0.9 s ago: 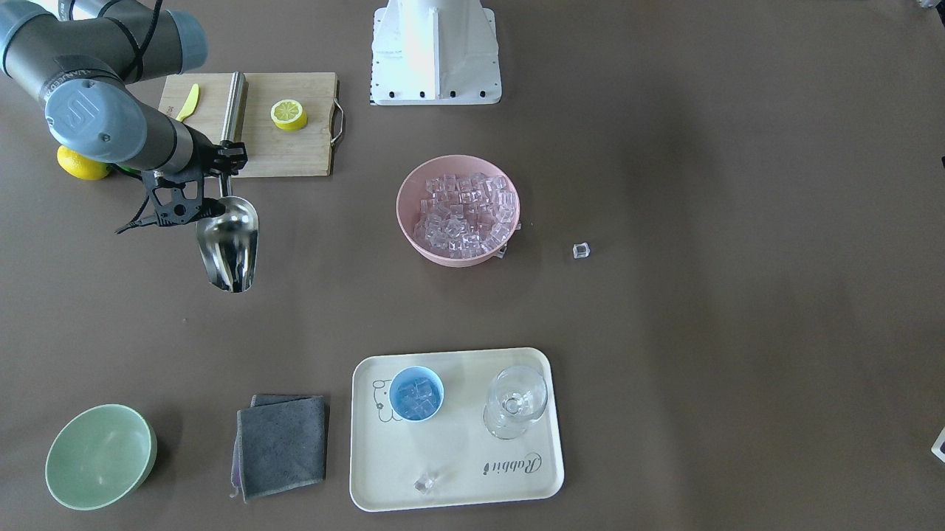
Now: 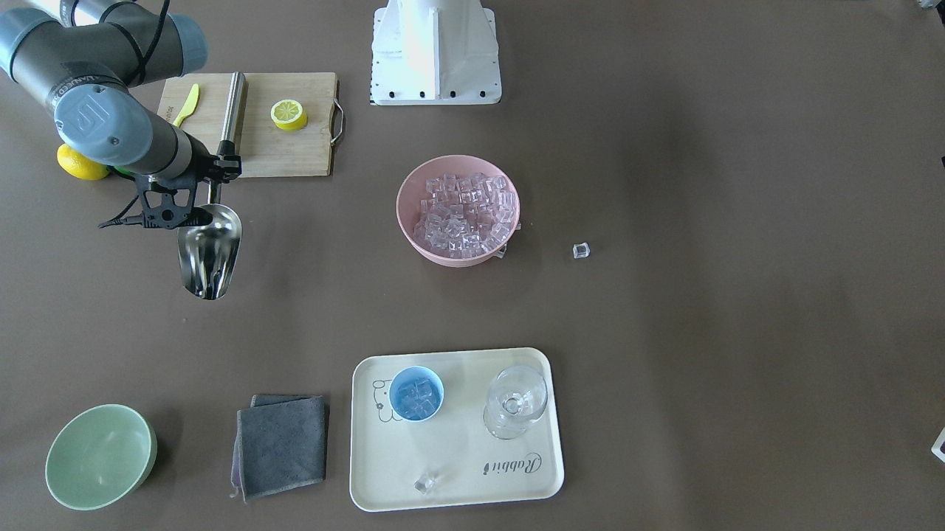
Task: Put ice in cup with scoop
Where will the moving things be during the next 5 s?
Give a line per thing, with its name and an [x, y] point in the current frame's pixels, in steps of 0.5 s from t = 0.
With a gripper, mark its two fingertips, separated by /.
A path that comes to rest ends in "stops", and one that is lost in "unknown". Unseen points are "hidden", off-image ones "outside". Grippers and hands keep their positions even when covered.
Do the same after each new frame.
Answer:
metal scoop: [211, 239] [213, 250] [214, 261] [216, 271] stops
robot's left gripper: outside/[937, 162] outside/[937, 162] outside/[937, 162] outside/[937, 162] outside/[937, 162] outside/[937, 162] outside/[937, 162] outside/[941, 159] outside stops
robot's right gripper: [224, 185]/[212, 186] [227, 201]/[215, 201] [229, 211]/[217, 212] [231, 213]/[219, 214] [245, 210]/[205, 214] [252, 202]/[200, 209] [216, 207]/[161, 214] [99, 213]/[38, 222] outside outside outside

